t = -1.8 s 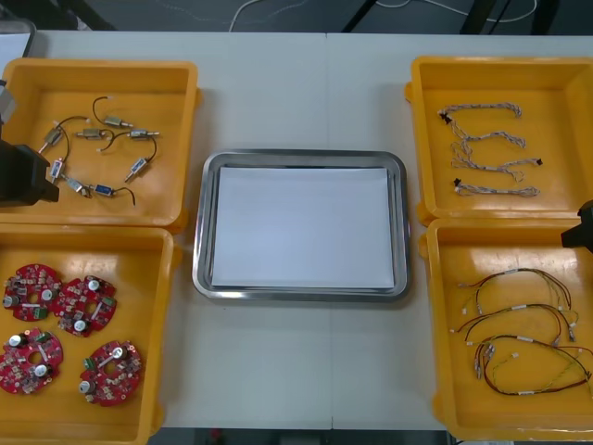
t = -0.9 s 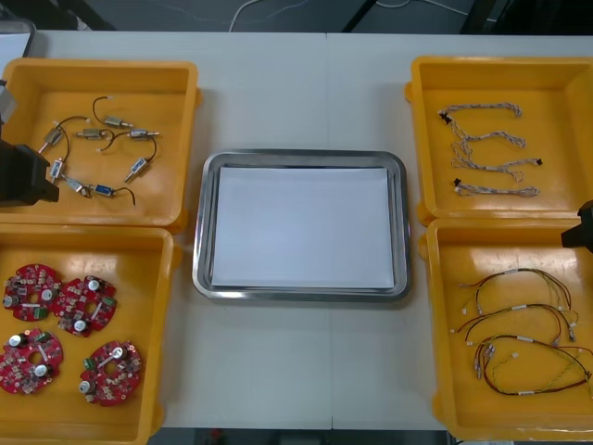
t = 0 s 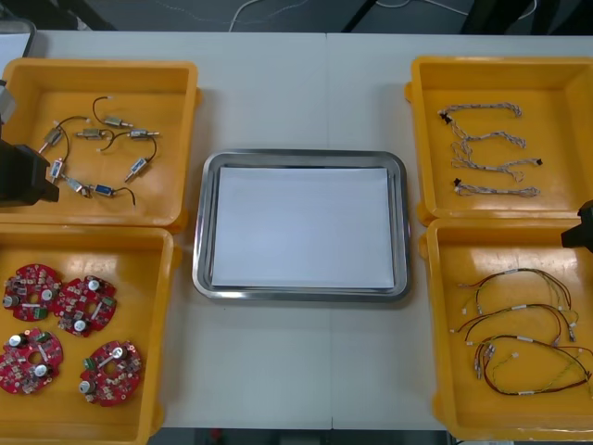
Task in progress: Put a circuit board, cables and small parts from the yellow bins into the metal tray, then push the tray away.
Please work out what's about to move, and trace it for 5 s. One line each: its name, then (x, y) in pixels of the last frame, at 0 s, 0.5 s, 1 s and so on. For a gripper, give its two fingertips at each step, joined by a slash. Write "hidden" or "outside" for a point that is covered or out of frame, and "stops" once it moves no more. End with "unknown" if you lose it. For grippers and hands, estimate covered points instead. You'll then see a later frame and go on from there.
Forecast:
robot's left gripper: (55, 197)/(19, 199) (55, 197)/(19, 199) (55, 197)/(19, 199) (58, 201)/(22, 204) (68, 219)/(34, 220) (22, 258)/outside (19, 291)/(3, 265) (18, 305)/(3, 283) (20, 331)/(9, 306) (25, 350)/(14, 323) (46, 352)/(37, 324)
robot's right gripper: (564, 243)/outside (564, 243)/outside (564, 243)/outside (564, 243)/outside (563, 247)/outside (554, 248)/(588, 267) (560, 264)/(584, 295) (570, 300)/(586, 335) (531, 300)/(538, 334) (528, 305)/(532, 337) (525, 311)/(528, 344)

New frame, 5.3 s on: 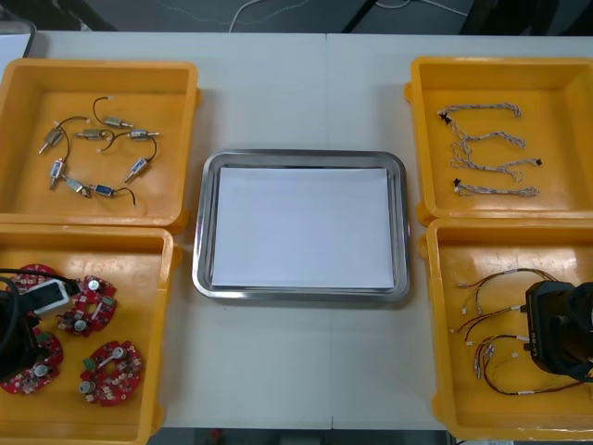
red round circuit board: (29, 362) (29, 362) (29, 362) (28, 361) (25, 357) (14, 339) (3, 321) (18, 288) (59, 263) (125, 249) (179, 239)
red, black and yellow cable: (530, 352) (530, 352) (530, 352) (530, 349) (532, 341) (550, 323) (569, 305) (574, 277) (563, 259) (546, 252) (534, 247)
robot's left gripper: (46, 354)/(35, 327) (43, 353)/(32, 327) (51, 353)/(41, 328) (43, 339)/(42, 336) (41, 338)/(39, 335) (18, 320)/(16, 317) (6, 297)/(4, 294) (20, 260)/(17, 258) (61, 242)/(58, 241) (125, 230)/(121, 228) (166, 212)/(162, 211)
robot's right gripper: (523, 314)/(526, 346) (517, 318)/(519, 349) (512, 320)/(514, 351) (512, 335)/(512, 336) (510, 329)/(510, 330) (534, 325)/(534, 326) (563, 308)/(563, 309) (566, 273)/(567, 273) (561, 269)/(562, 269) (547, 261)/(548, 261) (528, 260)/(529, 259)

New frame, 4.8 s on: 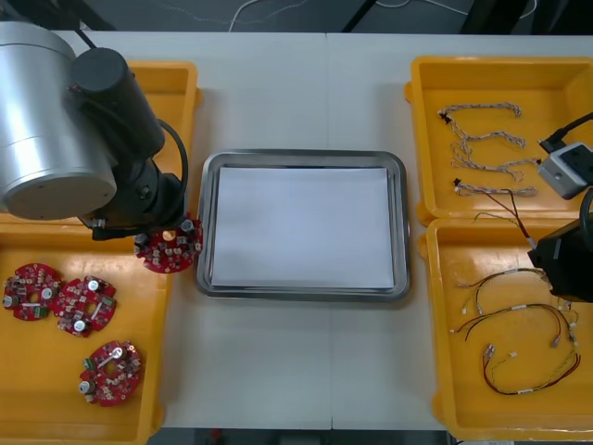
red round circuit board: (168, 241) (196, 236) (225, 232) (242, 231) (244, 237) (245, 243) stops
red, black and yellow cable: (535, 248) (533, 247) (532, 246) (531, 246) (531, 246) (531, 246) (531, 246) (526, 247) (492, 254) (426, 265) (382, 261)
robot's left gripper: (156, 222)/(152, 222) (190, 206)/(186, 206) (226, 207)/(222, 207) (230, 214)/(226, 213) (231, 225)/(228, 225) (238, 228)/(234, 228) (250, 230)/(222, 226) (251, 226)/(219, 222) (199, 183)/(164, 181) (124, 152)/(90, 152) (89, 166)/(56, 172)
robot's right gripper: (533, 259)/(534, 259) (528, 258)/(528, 258) (529, 257)/(530, 257) (529, 257)/(530, 257) (529, 257)/(530, 257) (529, 257)/(530, 257) (529, 257)/(530, 257) (529, 257)/(530, 256) (487, 261)/(488, 261) (425, 278)/(425, 277) (381, 256)/(381, 255)

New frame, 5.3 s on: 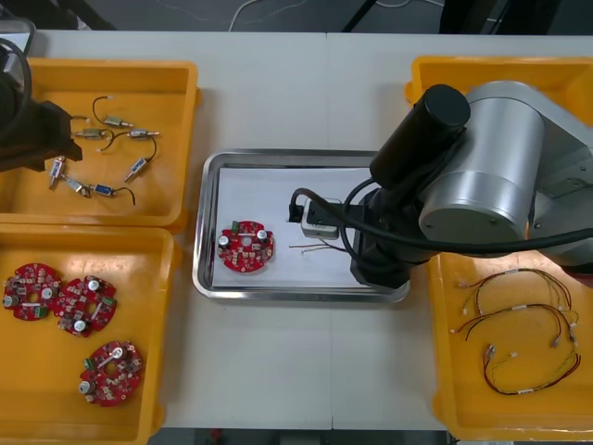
red, black and yellow cable: (358, 257) (347, 262) (338, 266) (331, 269) stops
robot's left gripper: (77, 156)/(45, 166) (60, 155)/(30, 173) (36, 145)/(7, 163) (47, 167)/(22, 185) (58, 163)/(33, 181) (66, 165)/(40, 182) (73, 169)/(47, 184) (73, 169)/(47, 185) (82, 174)/(57, 190) (87, 181)/(63, 197) (77, 191)/(69, 195)
robot's right gripper: (358, 257)/(358, 256) (351, 262)/(351, 262) (343, 275)/(344, 266) (344, 283)/(347, 253) (380, 259)/(385, 227) (405, 214)/(417, 183) (496, 198)/(522, 181) (540, 185)/(572, 177) (544, 182)/(576, 178) (522, 160)/(549, 150) (523, 157)/(544, 139)

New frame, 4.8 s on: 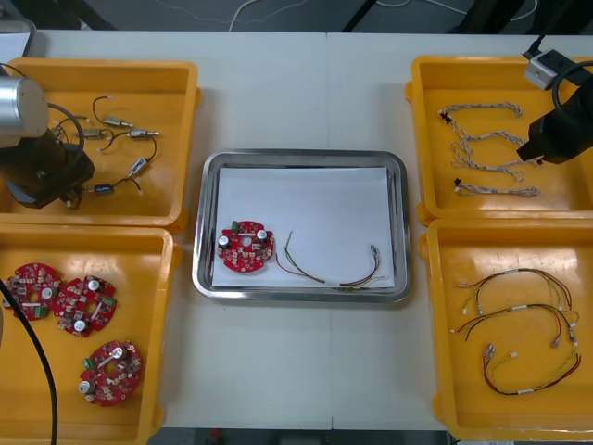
small silver solenoid: (69, 192) (67, 184) (53, 166) (94, 155) (156, 192) (206, 208) (233, 196) (235, 192) stops
white twisted cable: (494, 166) (494, 166) (494, 166) (494, 166) (494, 166) (494, 166) (494, 165) (494, 166) (500, 167) (528, 152) (559, 141)
robot's left gripper: (78, 190)/(69, 196) (75, 183)/(68, 187) (65, 166)/(57, 170) (108, 153)/(99, 155) (163, 189)/(154, 188) (218, 209)/(210, 208) (242, 193)/(234, 192) (239, 190)/(231, 190) (244, 192)/(236, 192) (248, 191)/(232, 191) (255, 187)/(227, 187)
robot's right gripper: (520, 156)/(544, 141) (521, 161)/(537, 139) (504, 168)/(513, 144) (497, 177)/(504, 153) (501, 182)/(510, 159) (488, 182)/(497, 159) (485, 178)/(492, 160) (488, 169)/(488, 169) (490, 172)/(491, 172) (522, 154)/(522, 153) (562, 148)/(562, 148)

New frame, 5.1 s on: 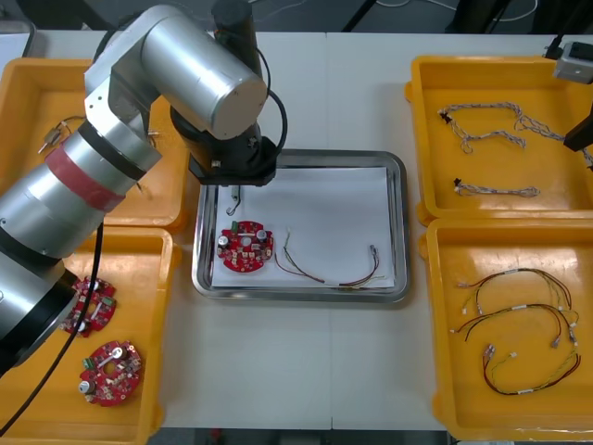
white twisted cable: (565, 139) (532, 118) (434, 148) (365, 174) (342, 199) (338, 208) stops
robot's left gripper: (259, 184)/(230, 184) (228, 157)/(195, 159) (163, 144)/(130, 146) (108, 150)/(77, 157) (76, 167)/(44, 177) (67, 160)/(43, 179) (57, 151)/(38, 173) (75, 156)/(67, 182) (99, 170)/(90, 195) (102, 180)/(96, 199) (107, 186)/(102, 201)
robot's right gripper: (566, 147)/(566, 146) (526, 124)/(527, 123) (421, 155)/(422, 155) (359, 187)/(359, 187) (336, 199)/(337, 198) (335, 210)/(345, 185) (352, 207)/(362, 181) (384, 194)/(397, 168) (414, 160)/(430, 136) (461, 163)/(481, 142) (520, 177)/(546, 163)

